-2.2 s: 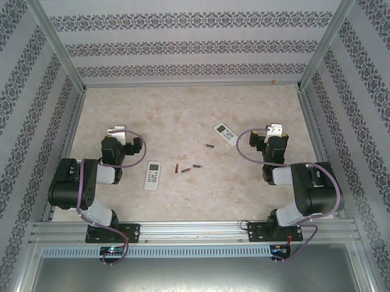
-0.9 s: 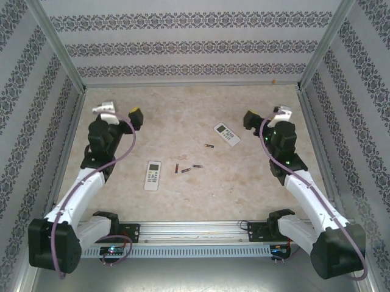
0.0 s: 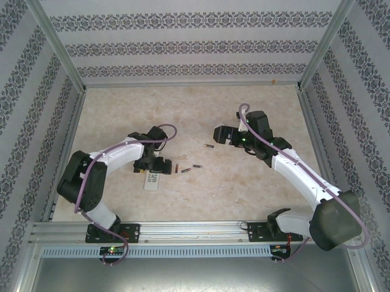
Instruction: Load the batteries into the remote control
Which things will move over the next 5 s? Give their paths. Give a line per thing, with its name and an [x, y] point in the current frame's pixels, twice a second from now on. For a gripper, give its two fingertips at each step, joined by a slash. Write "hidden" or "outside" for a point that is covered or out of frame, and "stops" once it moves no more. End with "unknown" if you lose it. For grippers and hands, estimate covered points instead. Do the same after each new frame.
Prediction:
white remote control: [152, 176] [152, 176] [178, 131] [194, 99] [194, 96] [185, 103] [174, 109] [172, 109] [168, 107] [165, 104] [163, 104]
white battery cover: hidden hidden hidden [197, 119] hidden [192, 115] [182, 119] [182, 119] [178, 115] [176, 112] [174, 111]
robot's left gripper: [145, 171]/[166, 173] [150, 170]/[160, 171] [175, 123]/[183, 123] [196, 86]/[196, 86] [194, 85]/[195, 84] [168, 102]/[178, 98] [178, 112]/[180, 111] [174, 110]/[176, 110] [170, 110]/[172, 110] [166, 105]/[167, 105] [164, 103]/[166, 103]
robot's right gripper: [216, 133]/[234, 136] [217, 131]/[235, 135] [200, 121]/[212, 120] [192, 112]/[196, 111] [192, 109]/[194, 108] [182, 119]/[191, 110] [177, 125]/[186, 115] [183, 106]/[190, 109] [180, 105]/[185, 109] [175, 111]/[180, 115] [171, 108]/[175, 111]

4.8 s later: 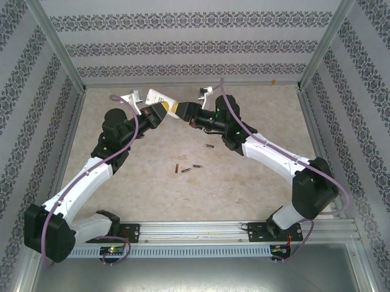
white remote control: [164, 104] [161, 104] [158, 104] [152, 106] [151, 120] [151, 137] [151, 144] [148, 148] stops
white battery cover: [175, 111] [174, 110] [181, 114] [190, 121] [190, 131] [191, 142] stops
robot's left gripper: [166, 105]/[167, 104] [162, 104]/[163, 103] [163, 106]/[164, 104] [154, 103]/[154, 102] [153, 124]/[154, 123] [152, 138]/[154, 136] [150, 149]/[154, 143] [137, 154]/[147, 139] [128, 132]/[148, 126] [121, 142]/[141, 136] [120, 146]/[140, 140]
robot's right gripper: [172, 109]/[177, 113] [174, 108]/[176, 111] [177, 111]/[179, 112] [188, 115]/[188, 115] [184, 134]/[185, 135] [190, 137]/[196, 142] [197, 122]/[206, 128] [202, 121]/[213, 125] [178, 157]/[186, 157] [175, 166]/[181, 165] [176, 168]/[178, 168]

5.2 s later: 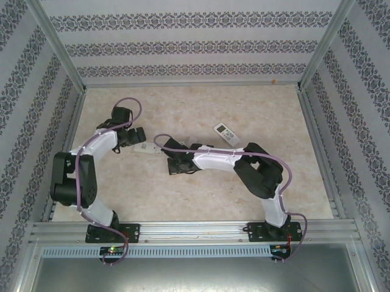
robot's left gripper: [121, 143]/[140, 138] [126, 139]/[141, 136] [128, 144]/[140, 143] [126, 143]/[142, 141] [122, 146]/[141, 139] [124, 148]/[143, 140] [125, 152]/[145, 144] [129, 153]/[147, 146] [138, 147]/[150, 141] stops
robot's right gripper: [176, 167]/[177, 167] [174, 164]/[174, 164] [172, 163]/[172, 163] [172, 160]/[172, 160] [161, 136]/[161, 136] [157, 133]/[157, 133] [158, 135]/[158, 135] [161, 137]/[162, 137] [162, 137]/[164, 137] [163, 135]/[167, 135] [160, 126]/[164, 125]

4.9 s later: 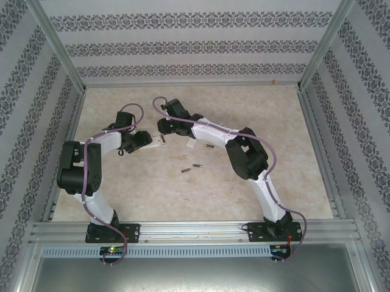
robot's left gripper: [138, 146]/[149, 141] [138, 146]/[149, 141] [138, 146]/[149, 141] [138, 146]/[149, 141] [139, 147]/[149, 141] [139, 144]/[149, 138] [137, 143]/[148, 138] [137, 143]/[148, 138] [137, 143]/[148, 138] [137, 138]/[150, 132] [138, 142]/[149, 137]
robot's right gripper: [161, 126]/[165, 126] [161, 132]/[166, 132] [161, 136]/[164, 135] [163, 137]/[166, 137] [166, 138]/[167, 138] [167, 137]/[168, 137] [167, 135]/[168, 135] [167, 136]/[169, 136] stops

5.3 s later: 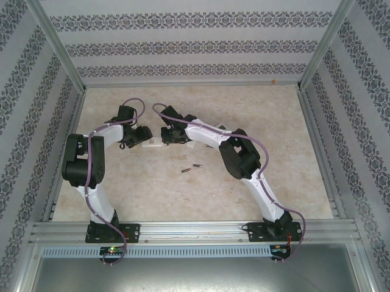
robot's left gripper: [138, 142]/[149, 137] [138, 142]/[149, 137] [138, 142]/[149, 137] [139, 142]/[149, 137] [139, 143]/[149, 138] [139, 143]/[149, 137] [139, 143]/[150, 138] [139, 145]/[150, 139] [129, 130]/[147, 123] [127, 134]/[146, 129] [129, 138]/[147, 132]
robot's right gripper: [167, 138]/[170, 138] [167, 137]/[171, 137] [167, 133]/[171, 133] [168, 136]/[172, 135] [168, 137]/[170, 137] [168, 140]/[171, 140] [169, 138]/[175, 138] [188, 145]/[195, 144] [181, 169]/[192, 163] [185, 173]/[191, 164] [187, 171]/[188, 169]

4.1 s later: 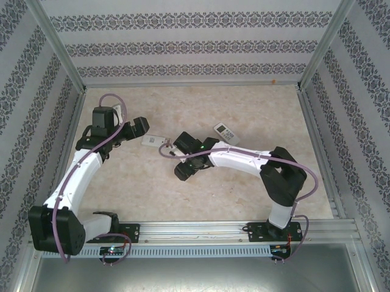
robot's left gripper: [127, 130]/[146, 124] [127, 135]/[146, 130] [128, 139]/[147, 132] [125, 140]/[144, 132] [126, 141]/[144, 133] [127, 142]/[145, 134] [131, 137]/[148, 129] [136, 137]/[150, 131] [138, 141]/[149, 136] stops
robot's right gripper: [181, 174]/[190, 166] [186, 174]/[191, 165] [185, 168]/[185, 168] [166, 144]/[167, 144] [164, 143]/[165, 144] [163, 144]/[166, 145] [162, 144]/[167, 146] [168, 140]/[173, 141] [166, 140]/[170, 141] [167, 140]/[173, 141] [163, 144]/[167, 145]

